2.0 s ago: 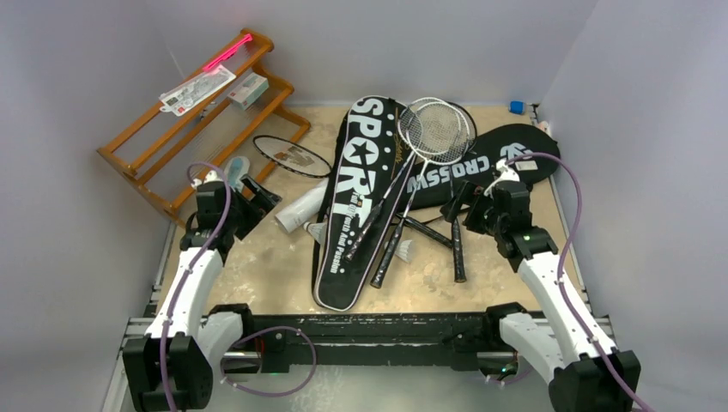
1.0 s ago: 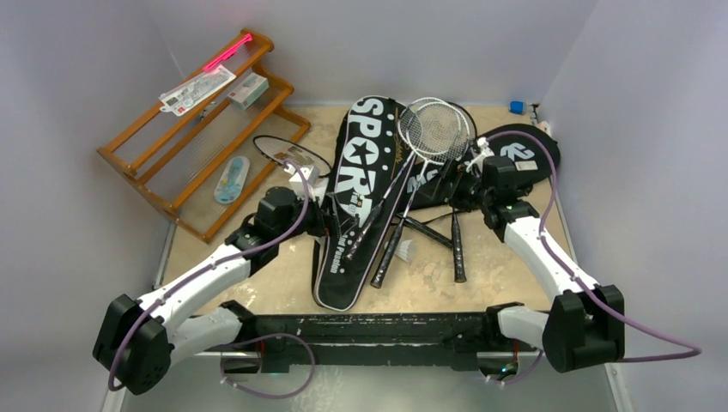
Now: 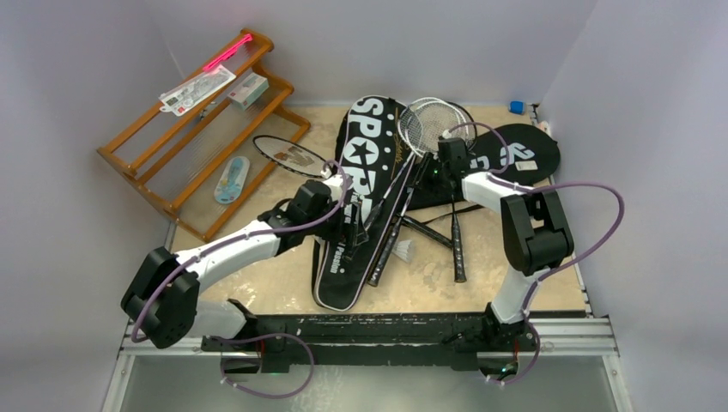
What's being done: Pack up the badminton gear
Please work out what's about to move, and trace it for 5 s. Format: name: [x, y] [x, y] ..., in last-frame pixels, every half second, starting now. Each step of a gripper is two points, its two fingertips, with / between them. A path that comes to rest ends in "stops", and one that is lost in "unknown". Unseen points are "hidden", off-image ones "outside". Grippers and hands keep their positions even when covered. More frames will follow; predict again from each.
white badminton racket: [415, 181] [430, 181] [477, 184] [467, 194] [474, 199] [481, 204] stops
white badminton racket: [404, 170] [404, 170] [404, 170] [404, 170] [419, 175] [433, 180] [435, 169] [433, 153] [433, 155] [434, 163] [434, 168]
white shuttlecock: [402, 250] [439, 265] stops
left gripper: [365, 239]/[359, 206] [367, 242]/[365, 213] [370, 246]/[374, 223] [363, 242]/[369, 226] [369, 241]/[369, 226] [375, 240]/[369, 225] [361, 229]/[350, 211] [342, 215]/[325, 192] [336, 213]/[320, 189] [335, 214]/[322, 192] [338, 211]/[330, 195]
right gripper: [413, 184]/[421, 190] [427, 182]/[434, 186] [474, 182]/[481, 187] [461, 188]/[475, 197] [448, 184]/[458, 192] [434, 181]/[442, 188] [430, 173]/[437, 179] [429, 165]/[435, 170] [430, 170]/[437, 174] [432, 178]/[439, 182] [431, 183]/[438, 186]

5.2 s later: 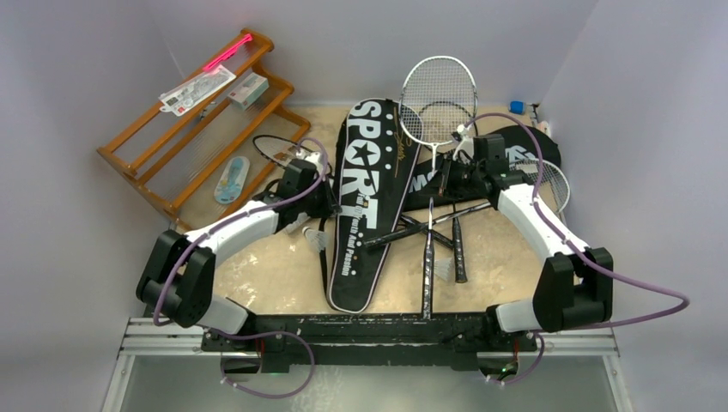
black SPORT racket bag: [369, 197] [370, 197] [370, 197] [369, 197] [369, 196] [368, 190] [367, 189] [376, 196] [379, 198] [381, 195] [395, 191]
white badminton racket: [433, 170] [431, 178] [428, 185] [425, 191] [419, 198] stops
black badminton racket: [341, 184] [341, 184] [341, 184] [341, 184] [341, 184] [340, 183] [342, 185] [352, 194] [354, 196] [351, 194] [345, 197]
white shuttlecock: [315, 237] [315, 237] [315, 237] [315, 237] [316, 236] [320, 231] [328, 224] [326, 239] [316, 245] stops
left gripper: [339, 209]/[333, 196] [351, 197]/[345, 187] [352, 203]/[348, 192] [346, 208]/[344, 197] [348, 205]/[347, 197] [372, 198]/[370, 191] [411, 204]/[410, 197] [406, 222]/[408, 214] [400, 225]/[403, 211] [414, 221]/[414, 193] [417, 218]/[418, 183]
right gripper: [431, 184]/[438, 188] [429, 190]/[436, 194] [425, 195]/[432, 199] [422, 201]/[428, 205] [414, 207]/[421, 210] stops

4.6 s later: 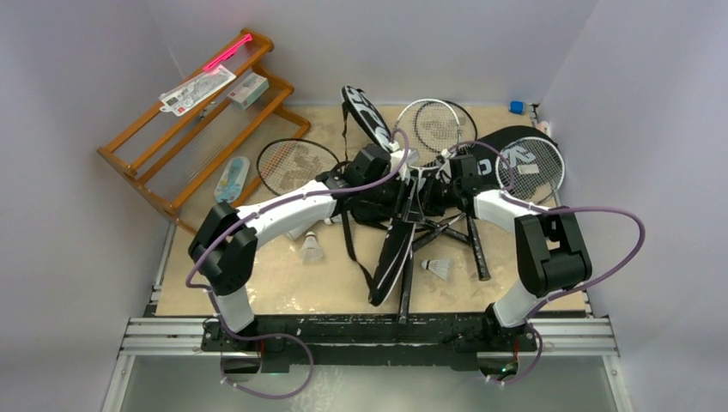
black SPORT racket bag: [382, 193] [399, 191] [410, 189] [406, 189] [403, 190] [399, 190] [395, 191] [391, 191] stops
black badminton racket: [350, 193] [344, 198] [339, 202] [338, 203] stops
white shuttlecock tube: [331, 197] [322, 202] [316, 206] [315, 205] [313, 205] stops
left gripper: [420, 220]/[419, 188] [416, 217]/[417, 181] [406, 212]/[410, 172] [406, 210]/[408, 170] [406, 207]/[406, 168] [406, 205]/[404, 166] [406, 202]/[402, 165] [406, 199]/[401, 163] [382, 199]/[372, 165] [392, 199]/[377, 166] [406, 193]/[389, 160]

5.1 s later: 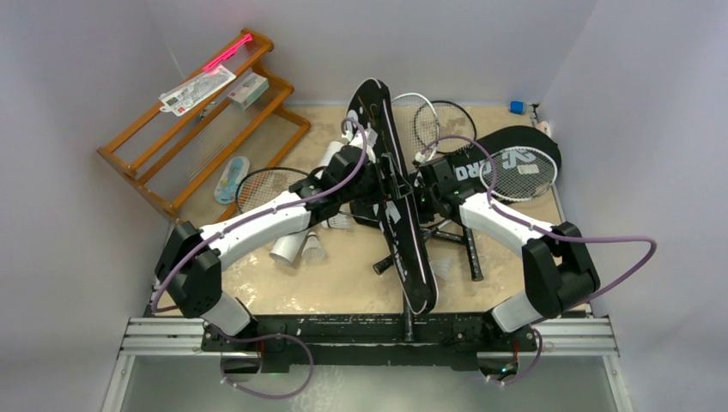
black SPORT racket bag: [389, 191] [386, 191] [382, 191] [363, 197] [360, 199] [344, 199] [346, 206] [349, 208] [351, 206] stops
white badminton racket: [409, 200] [410, 202] [412, 203] [416, 207] [432, 199] [432, 198] [440, 203] [444, 224] [438, 248] [426, 263] [414, 260]
left gripper: [408, 191]/[392, 158] [396, 193]/[386, 173] [381, 195]/[378, 187] [359, 205]/[359, 198] [356, 207]/[356, 200] [346, 199]/[347, 193] [354, 211]/[356, 204] [361, 214]/[363, 207] [363, 212]/[365, 205] [364, 213]/[366, 206] [366, 217]/[369, 210]
right gripper: [407, 214]/[414, 216] [408, 216]/[415, 218] [408, 217]/[415, 220] [413, 221]/[420, 222] [426, 220]/[433, 221] [427, 219]/[433, 220] [434, 223]/[441, 224] [439, 242]/[447, 242] [433, 261]/[441, 260] [421, 272]/[429, 270] [410, 266]/[418, 264]

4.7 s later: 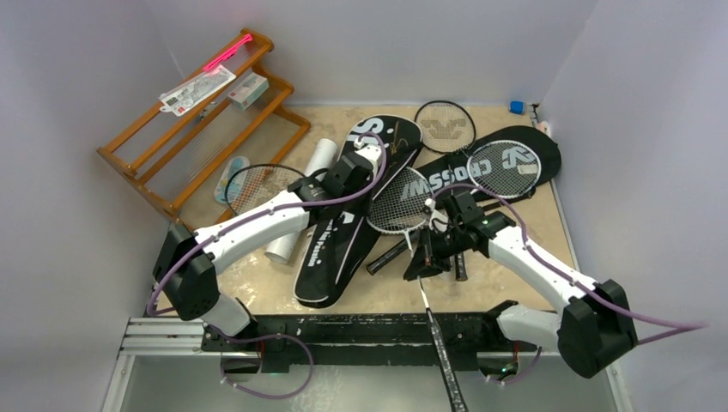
black SPORT racket bag: [354, 205] [358, 211] [361, 217] [363, 220] [361, 219] [362, 218] [371, 222] [378, 229] [379, 232] [371, 233] [364, 230]
white badminton racket: [420, 271] [409, 251] [398, 230] [390, 216] [389, 216] [387, 217] [385, 221] [383, 225] hidden hidden hidden
left gripper: [364, 213]/[366, 206] [368, 221]/[371, 214] [372, 229]/[375, 222] [379, 239]/[381, 233] [384, 252]/[387, 247] [380, 256]/[384, 251] [381, 253]/[385, 248] [381, 249]/[384, 243] [379, 244]/[382, 237] [368, 239]/[370, 232] [360, 237]/[363, 230]
right gripper: [415, 277]/[423, 274] [405, 256]/[413, 255] [396, 235]/[403, 236] [389, 221]/[395, 223] [388, 221]/[394, 223] [386, 221]/[393, 223] [385, 221]/[391, 224] [382, 221]/[389, 225] [379, 219]/[387, 225] [384, 211]/[398, 225] [408, 208]/[423, 224]

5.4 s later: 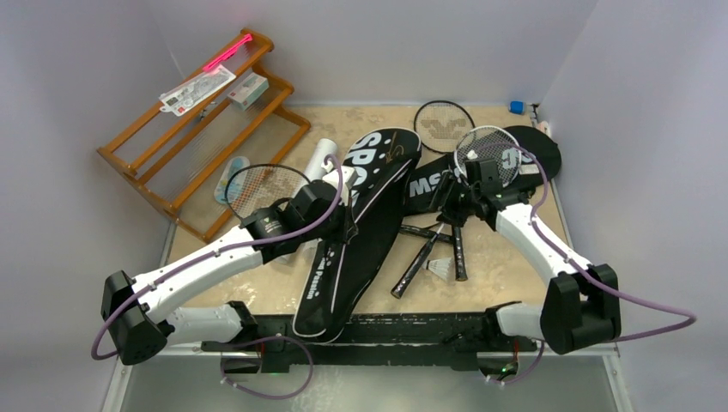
black SPORT racket bag: [358, 228] [358, 228] [358, 229] [358, 229] [357, 229] [358, 226] [360, 218] [360, 212] [357, 207] [359, 200] [364, 204]
white badminton racket: [460, 203] [460, 203] [466, 199] [474, 195] [468, 212] [450, 232] [446, 258] [445, 268] [438, 265] [446, 271] [435, 258]
left gripper: [354, 236]/[356, 229] [354, 236]/[356, 230] [355, 238]/[357, 231] [355, 239]/[357, 232] [355, 239]/[357, 232] [357, 237]/[359, 230] [360, 230]/[362, 224] [364, 222]/[366, 216] [360, 216]/[362, 209] [357, 204]/[360, 198] [363, 207]/[366, 200]
right gripper: [431, 205]/[446, 222] [439, 216]/[456, 230] [445, 216]/[458, 225] [458, 216]/[465, 220] [459, 238]/[466, 239] [449, 263]/[457, 263] [451, 293]/[459, 290] [452, 306]/[460, 304] [443, 303]/[451, 301] [454, 307]/[462, 305] [438, 286]/[446, 284]

